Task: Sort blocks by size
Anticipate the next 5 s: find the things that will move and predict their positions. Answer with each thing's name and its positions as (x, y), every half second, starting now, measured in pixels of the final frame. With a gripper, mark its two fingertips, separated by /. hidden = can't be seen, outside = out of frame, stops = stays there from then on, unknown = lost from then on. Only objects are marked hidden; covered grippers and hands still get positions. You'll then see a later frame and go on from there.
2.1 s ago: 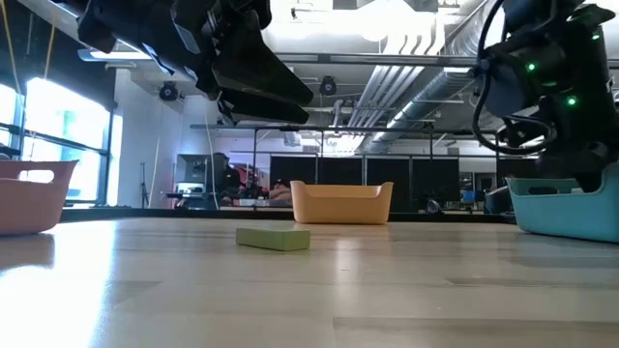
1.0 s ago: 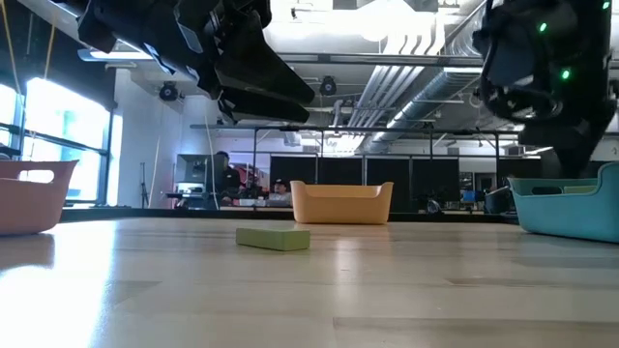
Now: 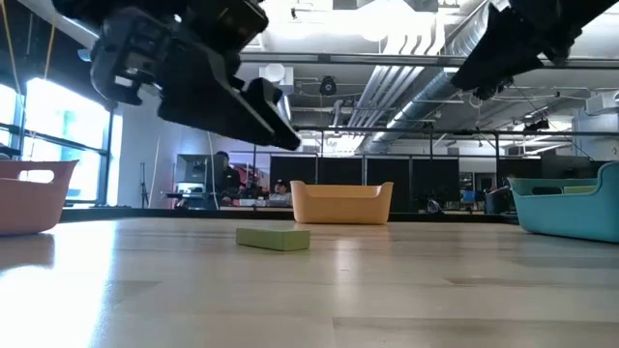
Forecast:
green rectangular block: (273, 239) (273, 239) (273, 239) (317, 189) (362, 139) (374, 120) (374, 116) (383, 119) (367, 133) (345, 149) (328, 162)
robot's left gripper: (297, 145)/(273, 141) (319, 211)/(293, 207) (292, 246)/(260, 254) (271, 259)/(260, 263) (360, 164)/(364, 156) (379, 130)/(380, 117) (379, 130)/(380, 116) (373, 132)/(375, 109) (287, 122)/(295, 119) (257, 131)/(265, 134) (255, 135)/(264, 138)
robot's right gripper: (455, 84)/(462, 86) (451, 85)/(462, 89) (415, 109)/(420, 122) (411, 112)/(410, 127) (427, 131)/(406, 114) (410, 123)/(391, 99) (397, 122)/(382, 106) (389, 108)/(385, 106) (356, 134)/(358, 136) (334, 142)/(337, 142) (330, 169)/(333, 169)

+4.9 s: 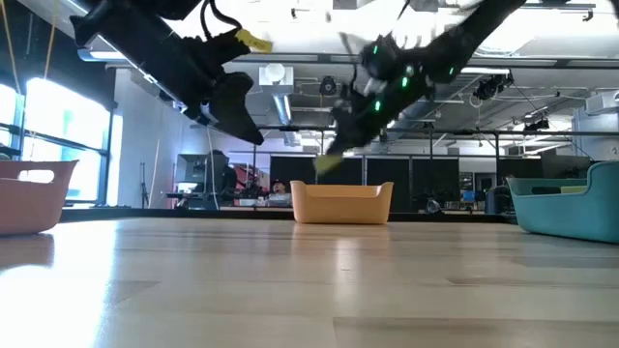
robot's left gripper: (252, 138)/(262, 140) (258, 134)/(267, 136) (260, 129)/(268, 130) outside outside (39, 19)/outside outside outside outside outside outside
robot's right gripper: (329, 148)/(332, 149) (332, 193)/(336, 192) (347, 164)/(354, 162) (338, 84)/(338, 94) (351, 61)/(349, 73) (346, 72)/(346, 81) (342, 75)/(343, 83) (341, 73)/(341, 80) (341, 73)/(341, 79) (341, 76)/(342, 85) (342, 80)/(343, 89)

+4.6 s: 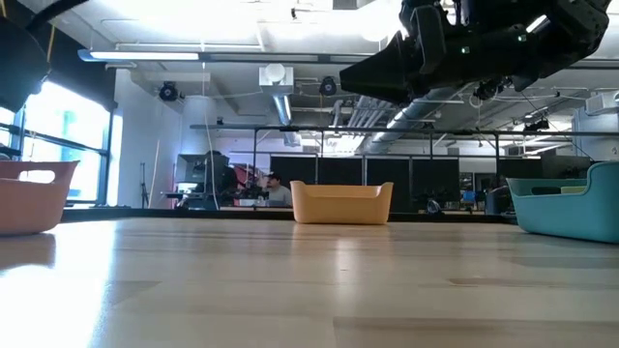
robot's left gripper: outside outside (62, 108)/(43, 108) outside outside outside (151, 111)/(144, 112) (287, 49)/(290, 39) (319, 103)/(328, 100) (321, 110)/(331, 108) (321, 110)/(332, 106)
robot's right gripper: (341, 76)/(342, 85) (342, 80)/(343, 89) (343, 87)/(344, 95) (344, 87)/(344, 96) (344, 85)/(344, 96) (347, 70)/(345, 82) outside/(422, 1) outside outside outside outside

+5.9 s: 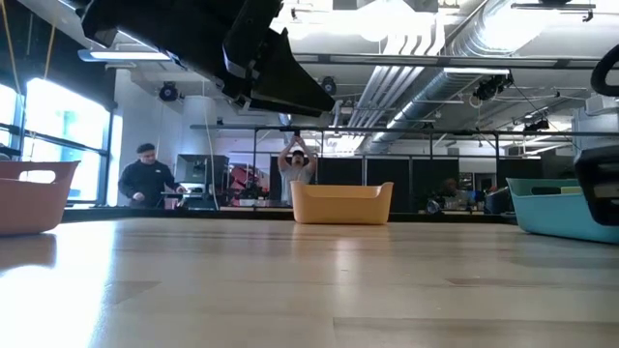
robot's left gripper: (323, 111)/(333, 106) (323, 111)/(332, 107) (320, 116)/(329, 114) (319, 119)/(327, 117) (319, 124)/(328, 122) (318, 125)/(328, 122) (318, 126)/(328, 123) (309, 138)/(320, 135) (299, 90)/(311, 87) (304, 76)/(308, 63) (235, 61)/(233, 49)
robot's right gripper: outside (502, 212)/(476, 207) (389, 171)/(377, 162) (347, 148)/(351, 149) (359, 207)/(364, 203) (338, 206)/(343, 206) (341, 209)/(350, 209) (333, 177)/(340, 176) (368, 92)/(362, 101) (468, 50)/(453, 70) (491, 47)/(471, 69)

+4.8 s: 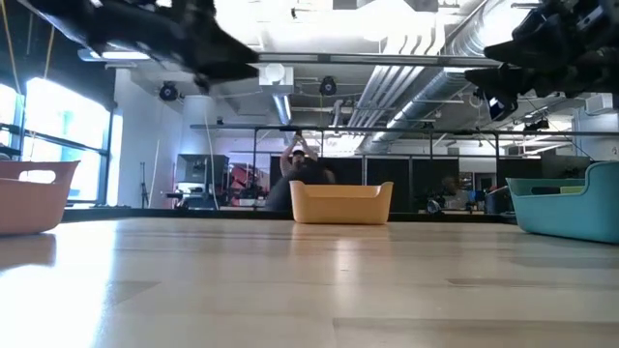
robot's left gripper: (264, 72)/(265, 61) (205, 65)/(202, 55) (175, 65)/(174, 56) (174, 69)/(172, 58) (171, 73)/(166, 62) (156, 76)/(148, 64) (151, 69)/(136, 57) (154, 85)/(141, 73) stops
robot's right gripper: (483, 54)/(466, 75) (505, 34)/(480, 58) (529, 46)/(500, 68) (513, 77)/(494, 94) (496, 82)/(482, 98) stops

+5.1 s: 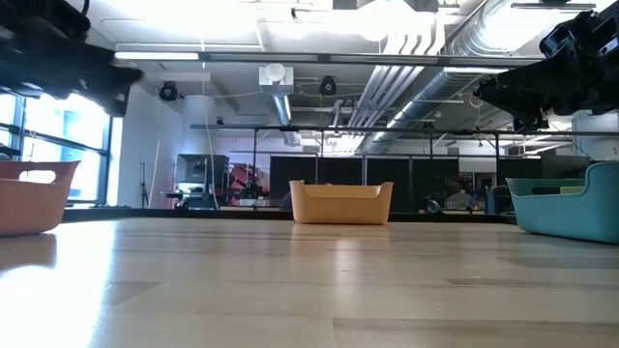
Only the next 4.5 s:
robot's left gripper: (145, 78)/(126, 64) (134, 25)/(109, 10) (134, 24)/(109, 10) (148, 89)/(131, 79) (160, 88)/(149, 76) (156, 83)/(143, 71) stops

